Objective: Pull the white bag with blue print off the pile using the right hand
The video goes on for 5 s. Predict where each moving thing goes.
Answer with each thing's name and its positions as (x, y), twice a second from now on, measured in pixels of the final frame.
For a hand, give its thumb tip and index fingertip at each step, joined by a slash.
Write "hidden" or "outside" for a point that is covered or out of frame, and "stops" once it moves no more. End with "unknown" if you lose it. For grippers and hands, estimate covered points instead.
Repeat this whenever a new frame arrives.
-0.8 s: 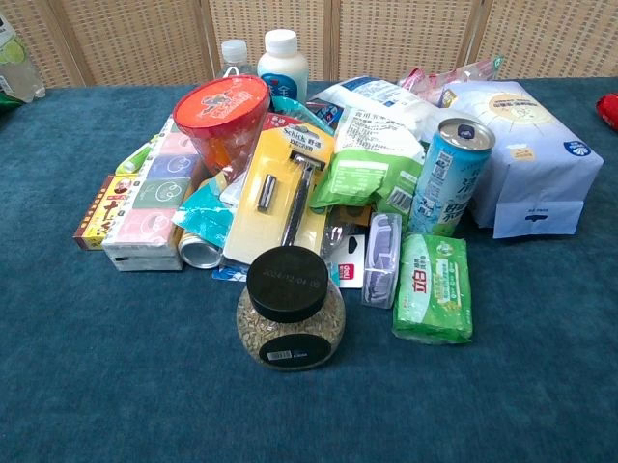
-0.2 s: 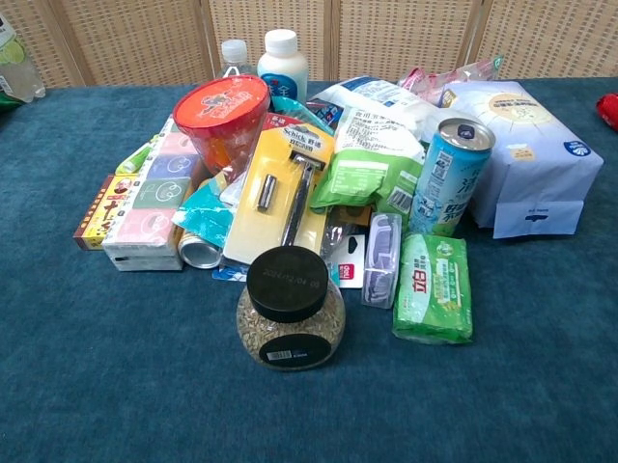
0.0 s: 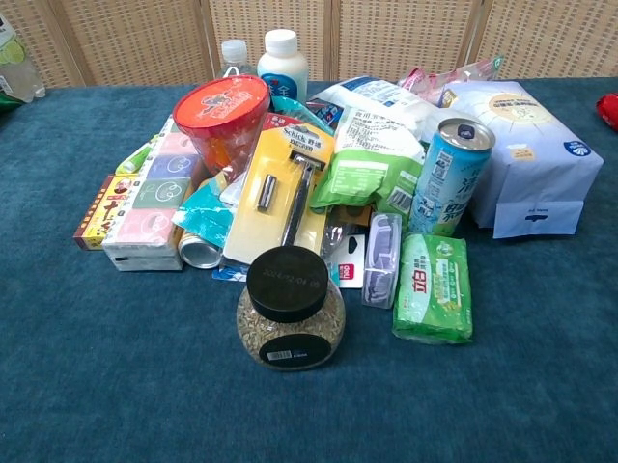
white-lavender tissue bag with blue print: (521, 154) (521, 154) (521, 154) (517, 152) (530, 142) (539, 135) (539, 135) (541, 135) (547, 132) (550, 105) (544, 27)
pink and clear plastic packet: (449, 83) (449, 83) (449, 83) (447, 81) (449, 80) (450, 80) (450, 80) (450, 80) (452, 84) (464, 107) (476, 125)
five-fingered robot hand: outside (586, 149)/(538, 56) (552, 153)/(492, 87) (540, 178)/(485, 109) (578, 80)/(553, 41) (592, 59)/(578, 14) (552, 119)/(533, 40) (517, 127)/(508, 56) (527, 133)/(524, 69) (545, 115)/(546, 62) outside

